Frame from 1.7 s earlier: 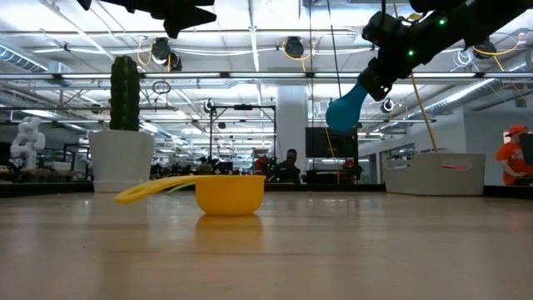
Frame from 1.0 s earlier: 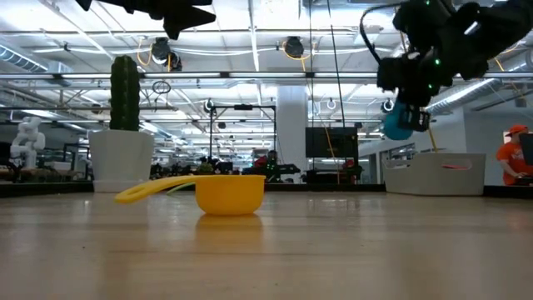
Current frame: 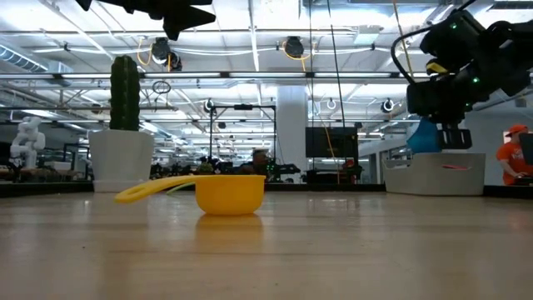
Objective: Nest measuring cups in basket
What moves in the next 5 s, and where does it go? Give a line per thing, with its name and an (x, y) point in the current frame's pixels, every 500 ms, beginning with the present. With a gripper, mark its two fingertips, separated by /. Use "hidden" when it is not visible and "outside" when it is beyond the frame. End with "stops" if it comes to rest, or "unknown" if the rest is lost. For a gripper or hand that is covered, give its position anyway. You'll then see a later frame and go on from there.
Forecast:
robot's left gripper: (216, 19)/(212, 3) (216, 19)/(212, 3) (216, 19)/(212, 3) (216, 19)/(212, 3) (217, 14)/outside (217, 12)/outside (217, 13)/outside (217, 14)/outside (216, 13)/outside outside (218, 0)/outside
robot's right gripper: (425, 116)/(425, 116) (425, 125)/(425, 124) (427, 128)/(426, 124) (426, 129)/(426, 120) (425, 119)/(425, 110) (421, 117)/(423, 103) (400, 90)/(409, 80) (344, 94)/(349, 94) (348, 97)/(351, 98) (392, 134)/(392, 134) (408, 162)/(408, 162)

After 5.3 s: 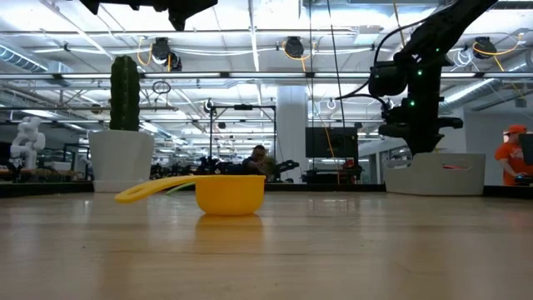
robot's left gripper: (218, 0)/outside outside outside outside outside outside (208, 21)/(204, 8) (192, 30)/(176, 19) (169, 88)/(146, 92) (203, 136)/(170, 157) (217, 173)/(191, 193)
robot's right gripper: (420, 164)/(420, 164) (436, 163)/(436, 163) (445, 162)/(445, 162) (437, 161)/(437, 161) (375, 129)/(375, 129) (350, 107)/(350, 107) (330, 87)/(330, 87) (328, 85)/(328, 85) (329, 87)/(329, 87) (331, 83)/(331, 83) (332, 80)/(332, 80)

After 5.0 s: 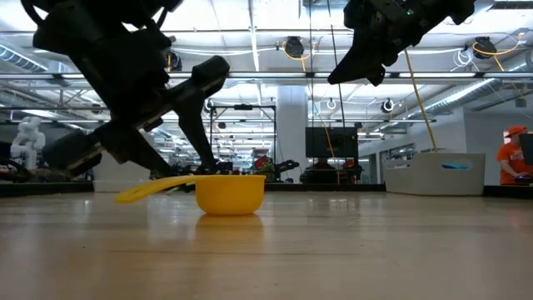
yellow measuring cup: (210, 193) (228, 153) (247, 113) (253, 77) (259, 51) (261, 48) (263, 64) (263, 73) (264, 73) (268, 74) (273, 86)
robot's left gripper: (217, 173)/(191, 193) (214, 201)/(202, 210) (248, 135)/(247, 136) (247, 91)/(247, 91) (260, 54)/(260, 54) (257, 50)/(257, 50) (262, 78)/(262, 78) (261, 78)/(260, 77) (261, 77)/(260, 77) (264, 80)/(264, 80) (269, 90)/(269, 89)
robot's right gripper: (332, 80)/(332, 80) (332, 80)/(332, 80) (327, 76)/(327, 76) (326, 69)/(326, 69) (329, 47)/(329, 47) (326, 25)/(327, 24) (320, 57)/(320, 40) (316, 63)/(314, 44) (315, 62)/(312, 41) (295, 40)/(293, 17) (299, 46)/(297, 35)

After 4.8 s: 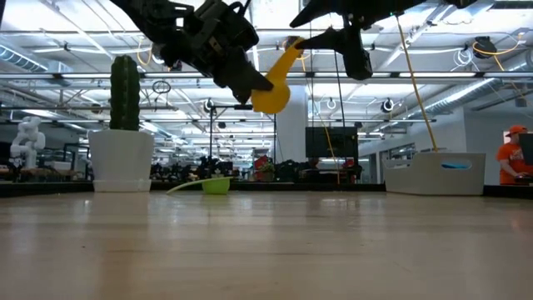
yellow measuring cup: (274, 84) (272, 88) (271, 92) (295, 104) (342, 105) (386, 109) (409, 128) (421, 141) (424, 147) stops
robot's left gripper: (271, 89)/(271, 88) (268, 91)/(268, 90) (270, 97)/(268, 93) (259, 86)/(258, 80) (250, 83)/(250, 77) (250, 84)/(250, 77) stops
robot's right gripper: (299, 48)/(295, 30) (301, 52)/(300, 48) (303, 60)/(303, 60) (323, 75)/(323, 75) (363, 77)/(363, 77) (410, 82)/(410, 82) (426, 104)/(426, 104) (433, 117)/(433, 117) (435, 128)/(434, 128) (432, 128)/(431, 117) (429, 117)/(430, 104)

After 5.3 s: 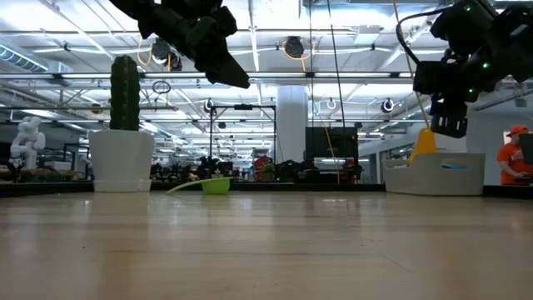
robot's left gripper: (248, 86)/(247, 80) (250, 84)/(249, 78) (260, 69)/(260, 64) (261, 59)/(261, 52) stops
robot's right gripper: (430, 110)/(432, 97) (430, 96)/(435, 84) (395, 70)/(398, 68) (337, 90)/(337, 90) (384, 119)/(384, 119) (408, 141)/(408, 141) (403, 135)/(403, 135) (410, 136)/(410, 136) (416, 134)/(416, 134) (427, 144)/(427, 144) (424, 142)/(424, 142)

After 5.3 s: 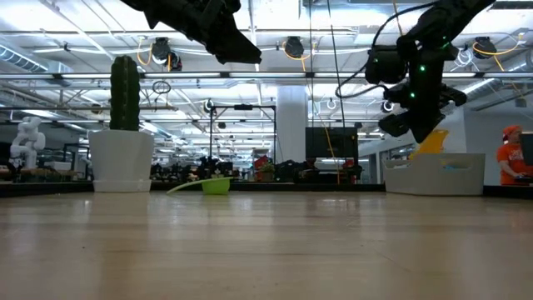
yellow measuring cup: (429, 149) (424, 148) (424, 148) (424, 148) (423, 144) (421, 137) (419, 142) (423, 148) stops
robot's left gripper: (260, 61)/(259, 55) (260, 62)/(259, 56) (260, 61)/(259, 56) (260, 60)/(260, 55) (260, 60)/(260, 55) (262, 58)/(261, 53) (263, 56)/(262, 50) (266, 50)/(265, 44) (266, 50)/(265, 44) (267, 48)/(266, 42) (268, 46)/(267, 40)
robot's right gripper: (418, 140)/(419, 140) (418, 130)/(420, 121) (432, 127)/(429, 112) (438, 131)/(436, 124) (434, 121)/(434, 120) (435, 106)/(435, 106) (432, 111)/(432, 111) (436, 117)/(435, 115) (441, 134)/(439, 123) (446, 128)/(445, 121) (444, 125)/(444, 124)

